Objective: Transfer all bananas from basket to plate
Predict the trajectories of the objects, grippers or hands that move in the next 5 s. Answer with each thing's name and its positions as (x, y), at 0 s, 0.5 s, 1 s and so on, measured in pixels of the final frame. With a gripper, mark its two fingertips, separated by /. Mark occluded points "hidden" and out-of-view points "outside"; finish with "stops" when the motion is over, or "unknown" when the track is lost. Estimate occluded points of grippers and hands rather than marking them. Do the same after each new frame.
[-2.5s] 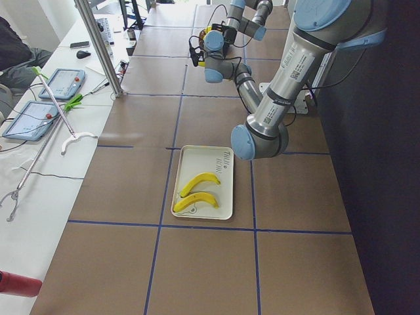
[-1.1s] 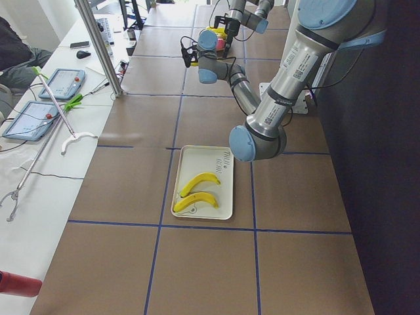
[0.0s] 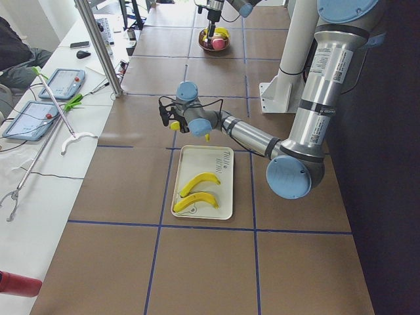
yellow banana: (191, 128) (195, 144) (199, 160) (200, 164) stops
yellow banana: (217, 32) (217, 32) (217, 32) (217, 32) (217, 32) (217, 32) (217, 32) (217, 32) (215, 32) (213, 29) (210, 24)
robot's left gripper: (182, 122)/(180, 116) (190, 160)/(188, 154) (195, 166)/(193, 155) (197, 155)/(194, 139) (196, 143)/(194, 127) (196, 140)/(193, 124) (196, 139)/(194, 123) (196, 139)/(194, 123) (196, 139)/(194, 123) (196, 137)/(194, 121) (195, 135)/(193, 119)
robot's right gripper: (211, 44)/(210, 41) (203, 35)/(202, 30) (202, 32)/(201, 28) (206, 29)/(205, 23) (212, 26)/(212, 20) (216, 26)/(218, 21) (215, 27)/(219, 24) (217, 30)/(221, 28) (219, 32)/(222, 29) (221, 30)/(222, 29) (213, 22)/(215, 21)

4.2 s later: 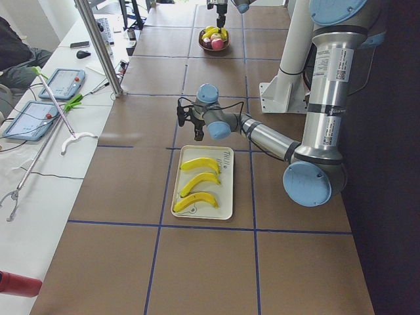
yellow banana: (215, 32) (211, 27) (206, 28) (195, 43) (190, 54) (195, 58) (199, 63) (198, 64) (196, 65) (194, 72) (196, 122)
robot's left gripper: (196, 138)/(194, 122) (196, 137)/(194, 121) (194, 130)/(192, 114) (195, 104)/(191, 88) (197, 80)/(192, 64) (195, 73)/(189, 57) (197, 70)/(191, 55) (198, 67)/(194, 58) (196, 65)/(194, 60) (189, 81)/(186, 76) (190, 121)/(188, 116)
robot's right gripper: (220, 31)/(222, 30) (219, 27)/(220, 26) (207, 23)/(208, 22) (195, 42)/(196, 41) (201, 59)/(201, 58) (208, 65)/(208, 64) (209, 66)/(209, 65) (210, 66)/(209, 64) (211, 63)/(210, 61) (214, 52)/(212, 50) (203, 37)/(202, 31)

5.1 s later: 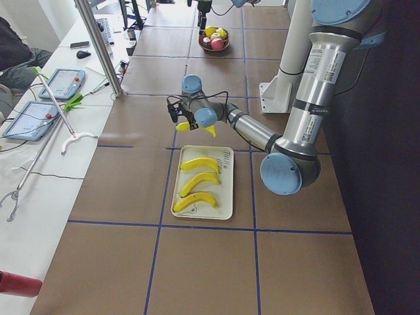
yellow banana: (196, 127) (200, 137) (201, 145) (201, 153) stops
robot's left gripper: (191, 125)/(189, 119) (198, 144)/(196, 139) (198, 154)/(196, 148) (198, 156)/(193, 142) (190, 170)/(190, 154) (178, 195)/(184, 177) (191, 225)/(196, 202) (201, 233)/(203, 209) (200, 226)/(201, 202) stops
robot's right gripper: (202, 35)/(201, 29) (196, 27)/(194, 19) (194, 25)/(192, 17) (195, 25)/(194, 17) (196, 21)/(195, 13) (194, 8)/(192, 1) (198, 2)/outside (199, 1)/outside (203, 2)/outside outside outside

